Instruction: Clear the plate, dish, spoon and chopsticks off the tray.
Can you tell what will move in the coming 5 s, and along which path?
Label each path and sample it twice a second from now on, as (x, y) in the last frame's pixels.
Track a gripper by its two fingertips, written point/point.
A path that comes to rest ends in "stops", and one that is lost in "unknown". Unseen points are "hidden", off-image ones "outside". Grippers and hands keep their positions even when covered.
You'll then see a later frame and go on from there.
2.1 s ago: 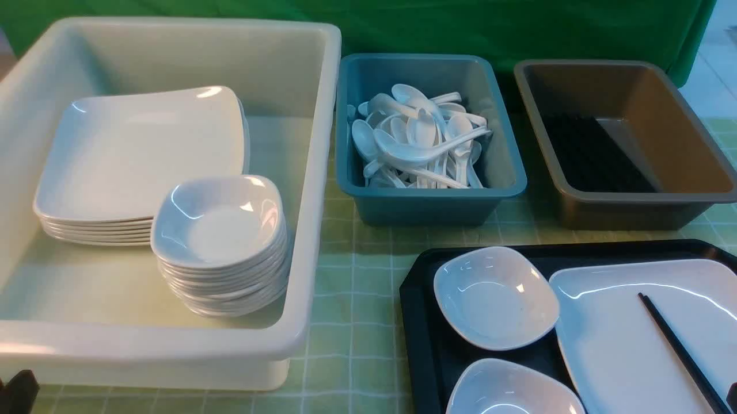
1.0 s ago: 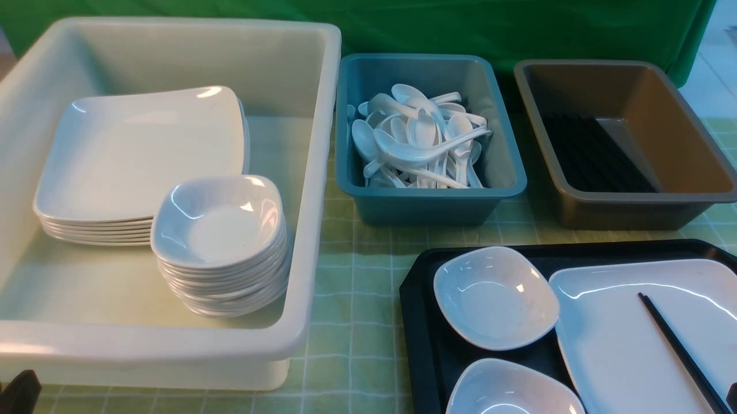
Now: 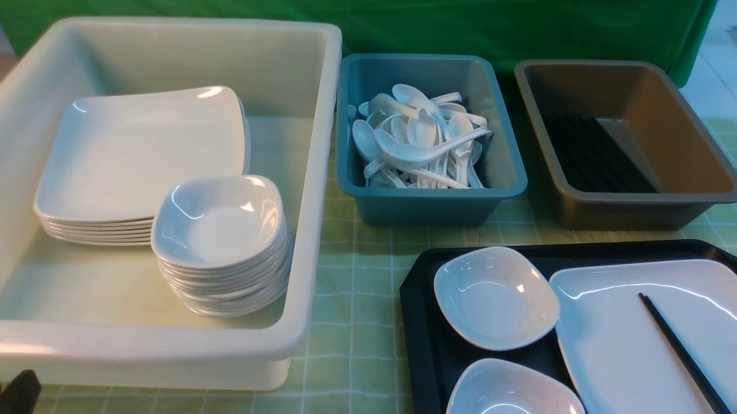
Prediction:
black chopsticks: (687, 360) (687, 360) (687, 360) (687, 351) (687, 329) (653, 180) (619, 105) (603, 155) stops
robot's right gripper: outside outside (731, 405)/(733, 405) (708, 407)/outside (704, 402)/(713, 399) (680, 111)/(691, 108) (588, 108)/(607, 105) (716, 35)/(717, 35) outside outside outside

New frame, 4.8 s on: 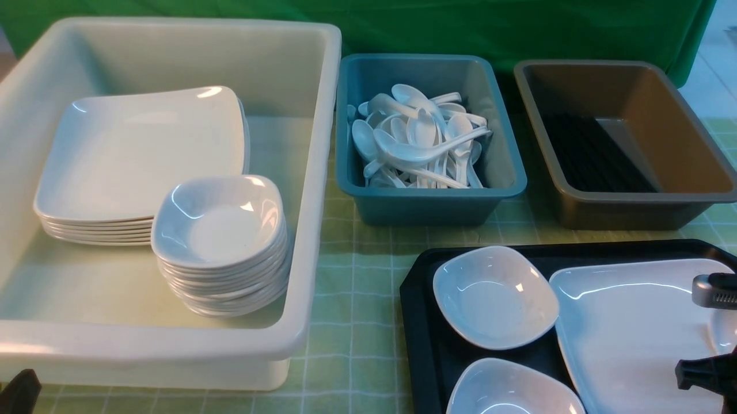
white spoon: (726, 351) (691, 186) (483, 37) (464, 101) (457, 127) stops
robot's left gripper: outside/(30, 372) outside/(30, 372) outside/(30, 372) outside/(30, 372) (2, 370)/(34, 369) (10, 335)/(1, 320) (185, 313)/(185, 313) (401, 346)/(411, 349) (466, 346)/(504, 369) (475, 372)/(508, 392) (493, 364)/(496, 365)
robot's right gripper: outside (680, 272)/(697, 274) (480, 101)/(491, 98) (474, 142)/(488, 137) (639, 102)/(640, 102) outside outside outside stops

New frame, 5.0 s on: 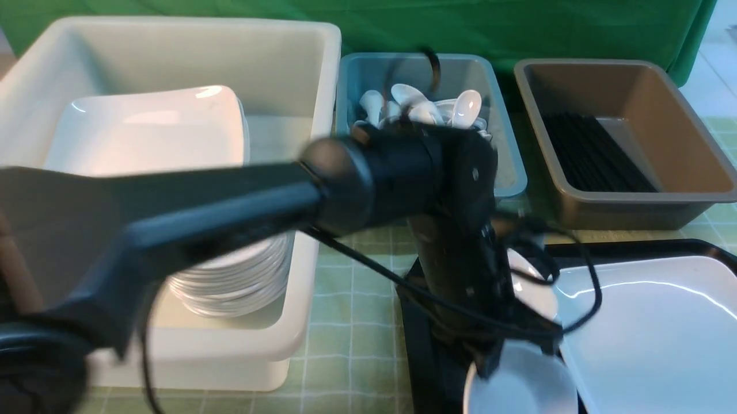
small white dish: (521, 396) (305, 149) (208, 193) (205, 205) (216, 216) stops
small white dish: (496, 297) (494, 297) (494, 297) (494, 297) (494, 297) (494, 297) (492, 296) (489, 283) (522, 294) (516, 283) (305, 175)
large white rectangular plate: (664, 346) (664, 346) (664, 346) (664, 346) (664, 346) (664, 346) (664, 346) (664, 346) (679, 361) (668, 362) (668, 362)
robot's left gripper: (493, 364)/(496, 365) (245, 114)/(248, 114) (161, 162)/(164, 162) (152, 165)/(170, 167) (218, 81)/(242, 75) (455, 328)/(464, 329) (453, 337)/(496, 329) (466, 321)/(506, 307) (481, 304)/(486, 303) (478, 264)/(480, 263) (291, 118)/(294, 117)

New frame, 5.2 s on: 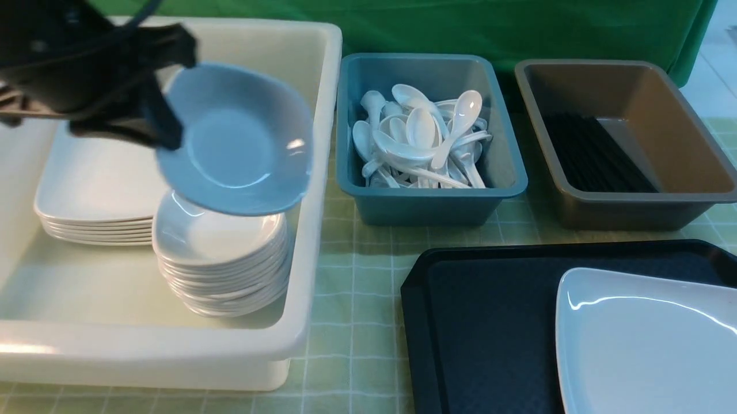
small white dish: (235, 139) (222, 170) (216, 190) (216, 202) (215, 213) stops
large white rectangular plate: (668, 362) (668, 362) (668, 362) (668, 362) (668, 362) (672, 362) (686, 356) (678, 353) (646, 356) (620, 358) (603, 354)
robot's left gripper: (172, 130)/(175, 129) (170, 168)/(172, 167) (146, 193)/(171, 183) (248, 134)/(259, 130) (534, 329)/(553, 332) (567, 371)/(612, 379) (606, 380)/(611, 381) (608, 284)/(611, 284) (568, 304)/(571, 305) (533, 319)/(536, 320) (527, 332)/(529, 333)

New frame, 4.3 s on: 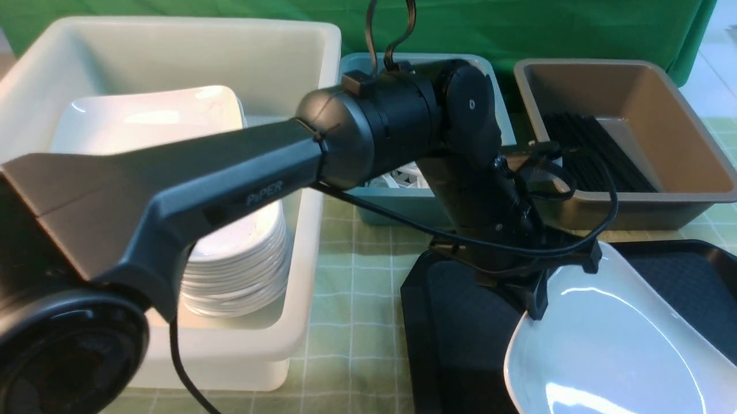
large white rectangular plate: (625, 359) (609, 356) (592, 352) (578, 350) (572, 354) (569, 356) (576, 348) (601, 314) (548, 269) (379, 209) (209, 149)
robot's left gripper: (541, 300)/(545, 301) (526, 332)/(529, 332) (522, 331)/(525, 332) (483, 299)/(486, 299) (477, 309)/(480, 309) (476, 331)/(484, 332) (480, 337)/(487, 338) (527, 284)/(529, 284) (465, 139)/(467, 138) outside outside

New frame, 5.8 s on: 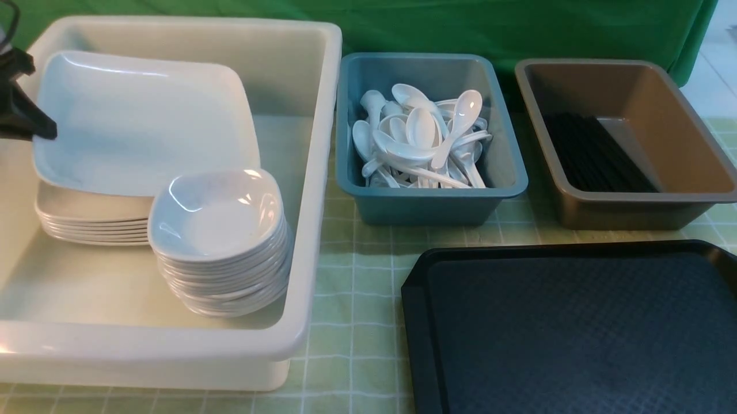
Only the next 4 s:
large white rectangular plate: (146, 124) (138, 151) stops
robot's left gripper: (56, 135)/(59, 133) (12, 120)/(45, 107) (53, 7)/(54, 7) outside outside outside (113, 154)/(114, 154) (62, 236)/(62, 236) (49, 294)/(50, 294)

